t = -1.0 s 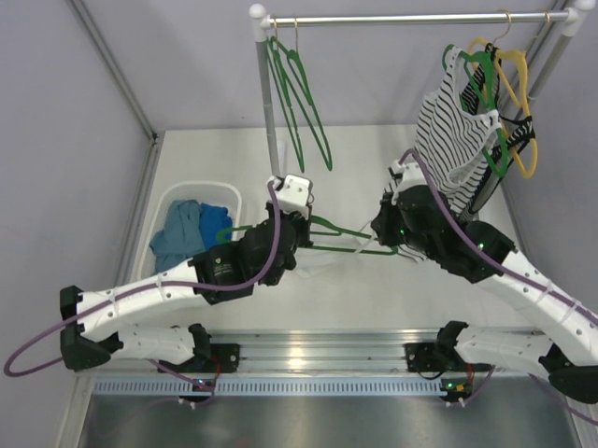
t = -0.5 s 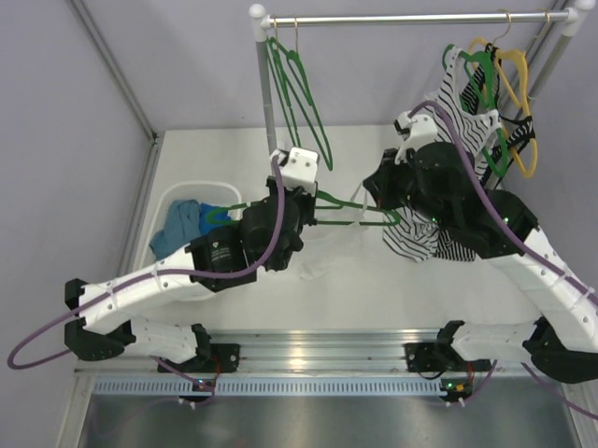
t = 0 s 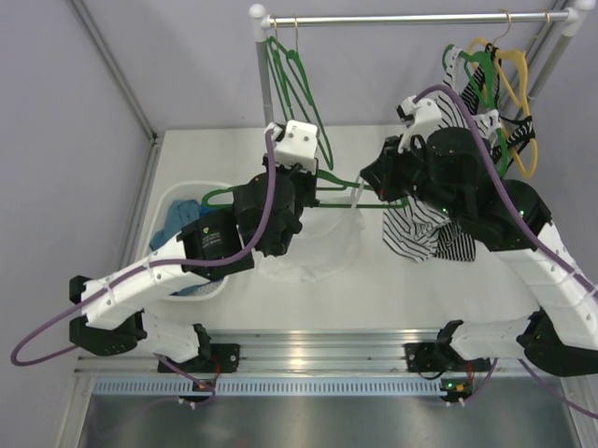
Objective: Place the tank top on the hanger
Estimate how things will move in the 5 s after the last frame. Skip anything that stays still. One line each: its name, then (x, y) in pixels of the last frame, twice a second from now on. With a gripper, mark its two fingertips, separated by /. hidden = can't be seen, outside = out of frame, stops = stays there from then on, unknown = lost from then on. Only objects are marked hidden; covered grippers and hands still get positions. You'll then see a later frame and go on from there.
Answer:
green plastic hanger: (306, 191) (311, 199) (322, 209) (328, 214) (334, 219) (349, 229) (370, 235) (398, 211) (418, 160) (425, 113) (423, 101)
white tank top: (311, 243) (313, 247) (314, 252) (315, 254) (320, 257) (328, 263) (338, 269) (361, 259) (381, 221) (391, 180) (399, 172)
robot's left gripper: (309, 158)/(309, 158) (315, 164)/(315, 164) (327, 175)/(327, 175) (327, 178)/(327, 178) (313, 172)/(332, 182) (318, 174)/(342, 190) (318, 175)/(342, 192) (301, 168)/(326, 185) (294, 162)/(320, 179) (289, 161)/(316, 179) (283, 160)/(311, 178)
robot's right gripper: (362, 171)/(363, 171) (372, 192)/(392, 178) (347, 215)/(364, 188) (338, 210)/(343, 202) (345, 218)/(345, 217) (362, 231)/(362, 230) (380, 236)/(380, 235) (420, 205)/(420, 204) (422, 147)/(422, 147) (433, 98)/(433, 98) (432, 88)/(433, 88)

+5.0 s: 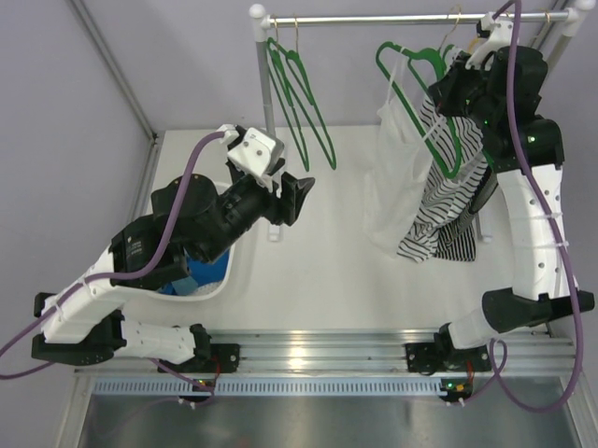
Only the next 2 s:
robot's left gripper: (284, 160)/(312, 178) (271, 165)/(299, 182) (272, 179)/(299, 194) (276, 220)/(301, 231) (276, 244)/(298, 252)
robot's right gripper: (431, 88)/(432, 88) (432, 91)/(436, 91) (432, 108)/(471, 110) (363, 213)/(393, 205) (358, 253)/(387, 246)

